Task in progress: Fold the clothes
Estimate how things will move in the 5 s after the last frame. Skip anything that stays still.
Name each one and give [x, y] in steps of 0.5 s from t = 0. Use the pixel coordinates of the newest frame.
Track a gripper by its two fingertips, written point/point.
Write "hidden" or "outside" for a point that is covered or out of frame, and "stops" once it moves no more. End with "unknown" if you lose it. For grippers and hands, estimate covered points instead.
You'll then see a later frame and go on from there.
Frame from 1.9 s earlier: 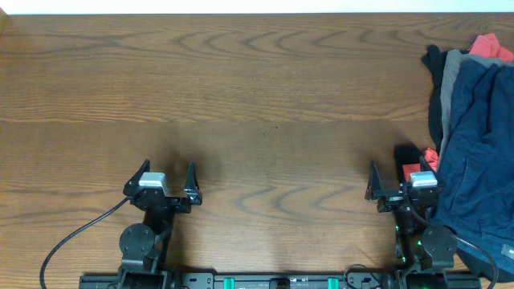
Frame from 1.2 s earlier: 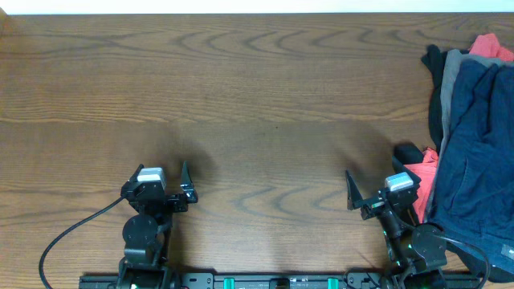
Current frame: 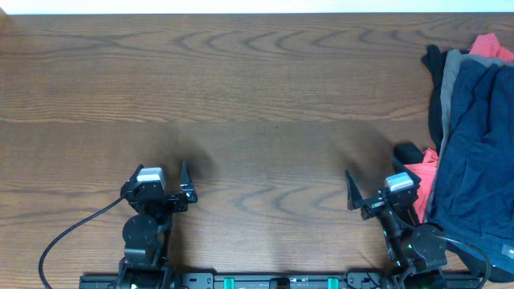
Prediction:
navy blue shorts: [484, 158] [484, 158] [484, 158] [484, 158] [484, 158] [484, 158] [484, 158] [484, 158] [485, 149] [458, 134] [400, 132]
robot's left gripper: [145, 167]/[185, 164] [145, 167]/[185, 164] [153, 167]/[193, 166] [154, 165]/[194, 164] [160, 181]/[200, 177] [159, 175]/[201, 171] [159, 174]/[201, 170] [159, 172]/[201, 168] [160, 169]/[201, 165] [160, 166]/[201, 162] [163, 162]/[204, 158]
robot's right gripper: [348, 171]/[390, 158] [348, 171]/[390, 158] [347, 171]/[387, 160] [352, 168]/[394, 159] [362, 151]/[407, 150] [430, 182]/[465, 214] [430, 201]/[459, 229] [442, 219]/[445, 221] [452, 175]/[452, 175] [388, 120]/[388, 120] [265, 122]/[265, 122]

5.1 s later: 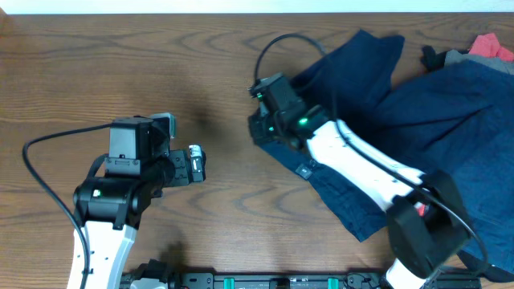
navy blue shorts: [387, 132] [376, 133] [372, 134] [369, 136] [344, 133] [251, 117] [235, 115] stops
robot's left gripper: [164, 160]/[204, 156] [178, 138]/[215, 134] [208, 138]/[238, 128] [236, 136]/[263, 129] [247, 137]/[247, 137] [145, 98]/[168, 77] [175, 182]/[199, 153] [186, 199]/[206, 167] [190, 214]/[209, 182] [184, 218]/[199, 184] [189, 213]/[200, 185]
robot's right gripper: [251, 125]/[259, 122] [298, 100]/[336, 100] [381, 122]/[423, 135] [384, 127]/[426, 140] [386, 128]/[428, 141] [386, 127]/[428, 140] [362, 139]/[399, 151] [335, 142]/[363, 164] [334, 141]/[362, 164] [333, 147]/[361, 170] [333, 147]/[360, 169]

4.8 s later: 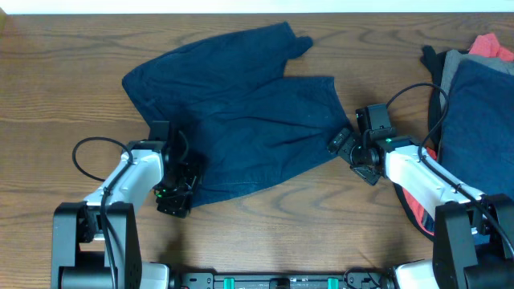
navy blue shorts: [235, 115] [233, 120] [231, 123] [230, 125] [229, 125] [238, 124] [261, 120] [268, 117] [261, 117] [257, 111] [256, 108]
robot's left gripper: [188, 214]/[200, 184] [194, 204]/[197, 196] [191, 201]/[191, 200] [188, 203]/[189, 203] [188, 205]/[188, 204] [196, 204]/[197, 203] [200, 189]/[200, 188] [186, 142]/[187, 141] [188, 122]/[190, 120] [142, 117]/[159, 87] [158, 150]/[174, 119]
robot's right gripper: [333, 147]/[361, 170] [333, 138]/[357, 160] [335, 137]/[356, 156] [339, 151]/[356, 167] [341, 161]/[341, 161] [368, 146]/[368, 146] [403, 104]/[403, 104] [358, 58]/[358, 58] [328, 70]/[329, 71] [320, 51]/[351, 63] [322, 88]/[355, 100]

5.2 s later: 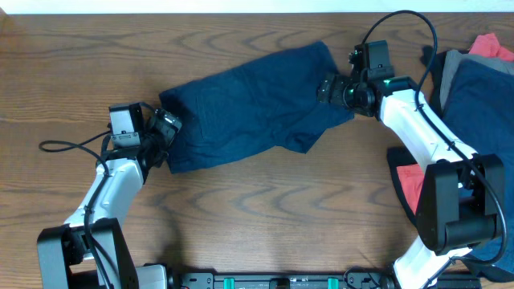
navy blue shorts: [256, 108] [256, 108] [257, 108] [259, 105] [265, 103] [271, 104] stops
robot's left gripper: [163, 144]/[178, 118] [171, 137]/[181, 118] [175, 138]/[185, 121] [184, 124]/[185, 123] [194, 116]/[195, 116] [202, 117]/[202, 116] [202, 130]/[203, 129] stops
robot's right gripper: [319, 90]/[352, 101] [321, 94]/[351, 104] [328, 101]/[348, 107] [345, 116]/[359, 120] [356, 118]/[371, 121] [355, 125]/[370, 129] [361, 120]/[372, 124] [358, 103]/[359, 103] [358, 111]/[358, 111] [364, 112]/[364, 112] [364, 113]/[364, 113]

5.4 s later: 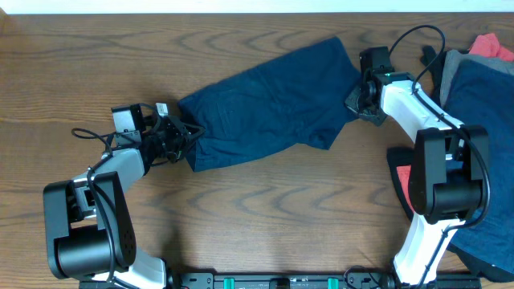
navy blue shorts: [273, 106] [273, 107] [268, 114] [267, 123] [268, 132] [269, 140] [269, 140] [267, 139] [259, 137] [251, 135] [243, 157]
robot's left gripper: [203, 130]/[203, 129] [204, 130]/[204, 130] [194, 152]/[194, 151] [197, 177]/[197, 176] [195, 194]/[195, 193] [187, 213]/[198, 185] [182, 198]/[195, 166] [192, 180]/[202, 166] [186, 155]/[186, 154] [187, 129]/[188, 128] [189, 108]/[190, 107]
robot's right gripper: [362, 110]/[362, 110] [360, 110]/[360, 110] [363, 111]/[363, 111] [362, 111]/[362, 111] [362, 112]/[362, 112] [364, 115]/[364, 115] [378, 62]/[380, 63] [354, 69]/[356, 70] [326, 83]/[326, 83] [258, 138]/[258, 138] [203, 179]/[203, 179]

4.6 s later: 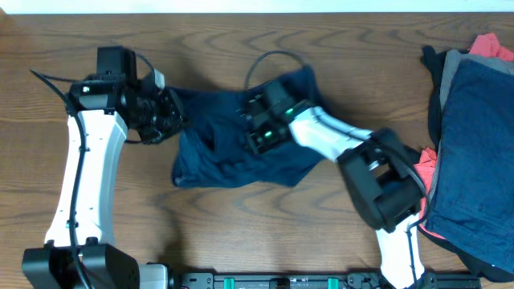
navy blue shorts: [249, 134] [241, 163] [244, 167] [254, 168] [260, 171] [263, 172] [265, 170] [265, 170] [243, 156] [190, 120] [137, 84]
robot's left gripper: [189, 122]/[190, 121] [192, 109]/[192, 109] [209, 113]/[210, 113] [238, 121]/[239, 121] [278, 144]/[279, 144] [278, 141]/[305, 133] [212, 115]/[245, 97] [215, 138]/[246, 123] [223, 146]/[250, 136] [232, 127]/[233, 127] [90, 93]/[90, 92]
robot's right gripper: [244, 149]/[244, 149] [205, 180]/[206, 179] [273, 139]/[273, 139] [296, 158]/[296, 158] [299, 159]/[299, 159] [306, 162]/[306, 162] [334, 111]/[336, 111] [304, 157]/[305, 156] [305, 171]/[305, 171] [324, 145]/[324, 145] [348, 137]/[348, 137]

